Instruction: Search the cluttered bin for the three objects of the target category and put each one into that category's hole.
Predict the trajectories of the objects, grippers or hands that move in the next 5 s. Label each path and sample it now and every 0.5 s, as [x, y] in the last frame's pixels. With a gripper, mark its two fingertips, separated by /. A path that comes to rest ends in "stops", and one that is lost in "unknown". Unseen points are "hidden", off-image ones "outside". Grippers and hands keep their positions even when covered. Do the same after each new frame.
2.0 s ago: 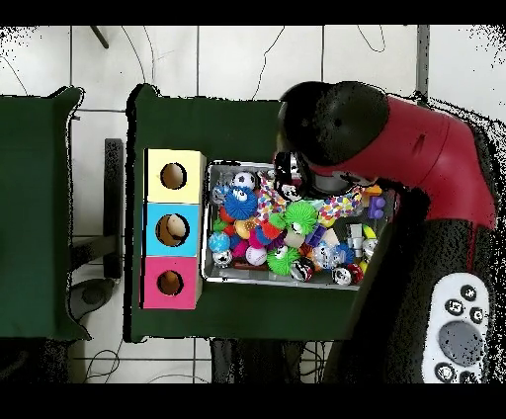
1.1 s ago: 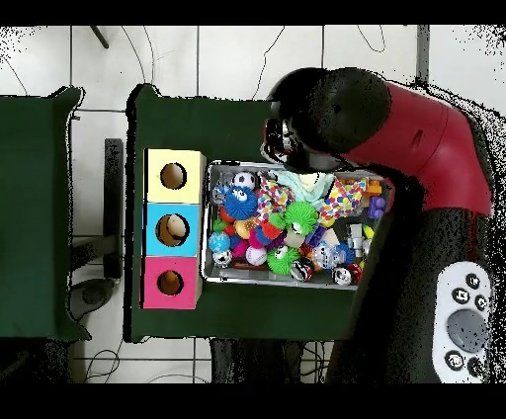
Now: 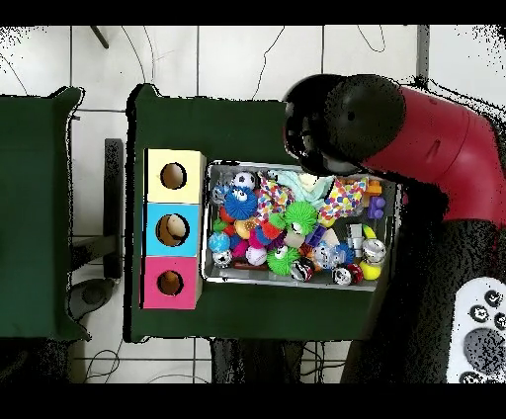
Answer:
crushed silver can: [304, 147] [299, 159] [298, 160] [285, 155] [262, 144] [265, 151] [289, 145] [316, 156] [301, 157] [279, 179] [283, 213]
small pale yellow toy: hidden hidden hidden hidden hidden hidden hidden hidden hidden [288, 186] [295, 206]
gripper: [329, 134]/[329, 134] [327, 148]/[327, 148] [327, 151]/[327, 151] [314, 143]/[314, 143] [287, 133]/[287, 133] [287, 138]/[287, 138] [313, 137]/[313, 137] [343, 148]/[343, 148] [326, 151]/[326, 151] [298, 169]/[298, 169] [300, 215]/[300, 215]

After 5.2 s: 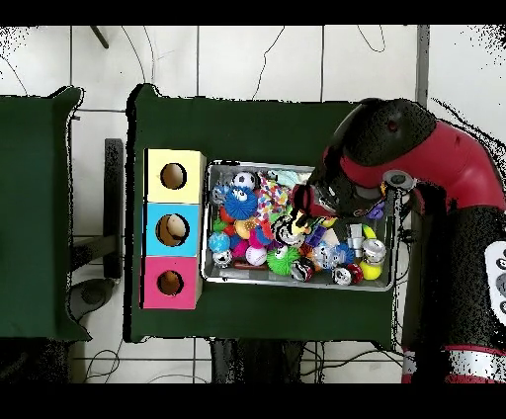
crushed silver can: [289, 231] [303, 224] [330, 157] [333, 157] [313, 140] [325, 129] [318, 180] [321, 167] [332, 182] [331, 177] [327, 172]
small pale yellow toy: [300, 222] [313, 221] hidden hidden [335, 142] [356, 104] hidden hidden hidden hidden hidden
gripper: [309, 225]/[309, 225] [323, 222]/[323, 222] [358, 145]/[358, 145] [362, 158]/[362, 158] [342, 158]/[342, 158] [358, 131]/[358, 131] [341, 165]/[341, 165] [345, 168]/[345, 168] [353, 165]/[353, 165] [351, 158]/[351, 158] [348, 155]/[348, 155]

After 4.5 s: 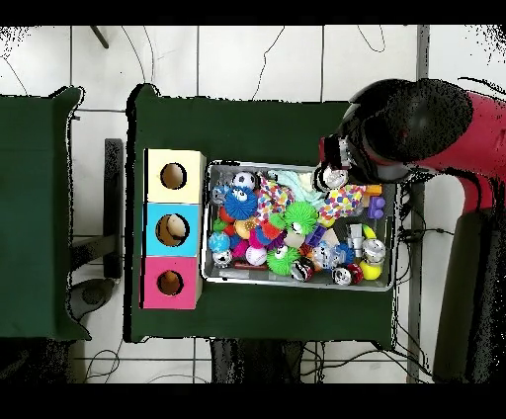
crushed silver can: [330, 176] [327, 172] [319, 182] [308, 203] [306, 212] [303, 222] [300, 234] [307, 229] [341, 204] [337, 189] [337, 180]
small pale yellow toy: hidden hidden hidden [319, 202] [319, 208] [317, 217] [315, 227] [320, 219] [332, 185] [341, 150] [340, 145]
gripper: [351, 158]/[351, 158] [348, 155]/[348, 155] [341, 164]/[341, 164] [328, 196]/[328, 196] [327, 203]/[327, 203] [322, 214]/[322, 214] [321, 229]/[321, 229] [324, 220]/[324, 220] [336, 172]/[336, 172] [346, 154]/[346, 154] [345, 149]/[345, 149]

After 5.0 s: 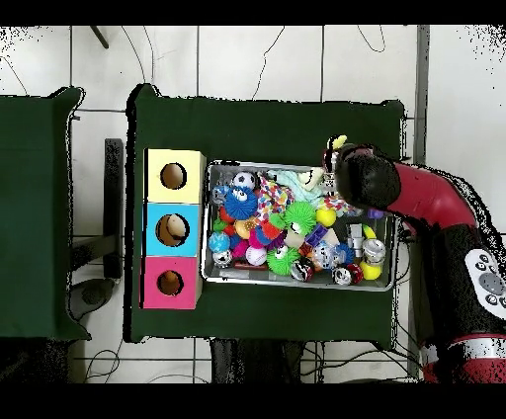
crushed silver can: [337, 180] [338, 176] [335, 145] [326, 146] [317, 159] [316, 158] [307, 175] [293, 235] [305, 232] [349, 99] [341, 156]
small pale yellow toy: [340, 145] [341, 141] [348, 118] [339, 131] [324, 171] [322, 169] [313, 183] [300, 240] [314, 211] [375, 101] [349, 118]
gripper: [345, 149]/[345, 149] [346, 147]/[346, 147] [354, 121]/[354, 121] [344, 137]/[344, 137] [326, 189]/[326, 189] [322, 184]/[322, 184] [316, 201]/[316, 201] [309, 247]/[309, 247] [321, 193]/[321, 193] [371, 116]/[371, 116] [353, 124]/[353, 124]

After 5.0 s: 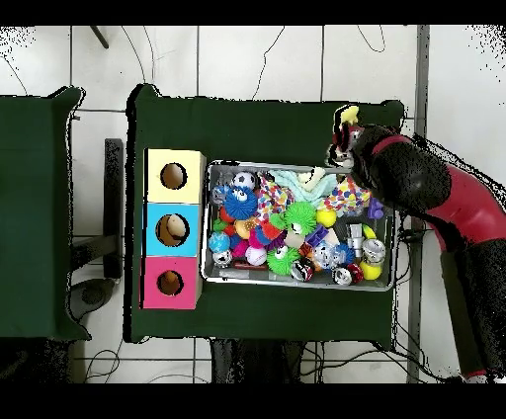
crushed silver can: [341, 156] [273, 184] [274, 194] [277, 185] [289, 183] [291, 185] [284, 186] [275, 179] [280, 163] [284, 160] [288, 160]
small pale yellow toy: [349, 118] [289, 181] [284, 205] [293, 181] [300, 176] [300, 176] [293, 173] [285, 166] [288, 149] [293, 145] [297, 144]
gripper: [353, 124]/[353, 124] [297, 188]/[297, 188] [293, 206]/[293, 206] [300, 187]/[300, 187] [306, 184]/[306, 184] [308, 188]/[308, 188] [300, 184]/[300, 184] [291, 179]/[291, 179] [291, 161]/[291, 161] [296, 155]/[296, 155] [301, 155]/[301, 155]

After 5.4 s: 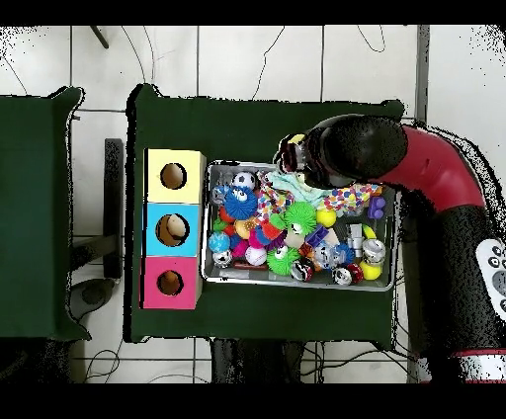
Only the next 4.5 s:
crushed silver can: [289, 160] [285, 166] [313, 179] [313, 213] [309, 226] [317, 221] [330, 214] [336, 216] [333, 206] [330, 201]
small pale yellow toy: [297, 144] [296, 150] [319, 166] [321, 206] [319, 221] hidden hidden hidden [344, 187] [344, 188]
gripper: [300, 156]/[300, 156] [298, 163]/[298, 163] [321, 170]/[321, 170] [330, 213]/[330, 213] [329, 222]/[329, 222] [335, 219]/[335, 219] [350, 213]/[350, 213] [354, 215]/[354, 215] [353, 202]/[353, 202] [355, 197]/[355, 197]

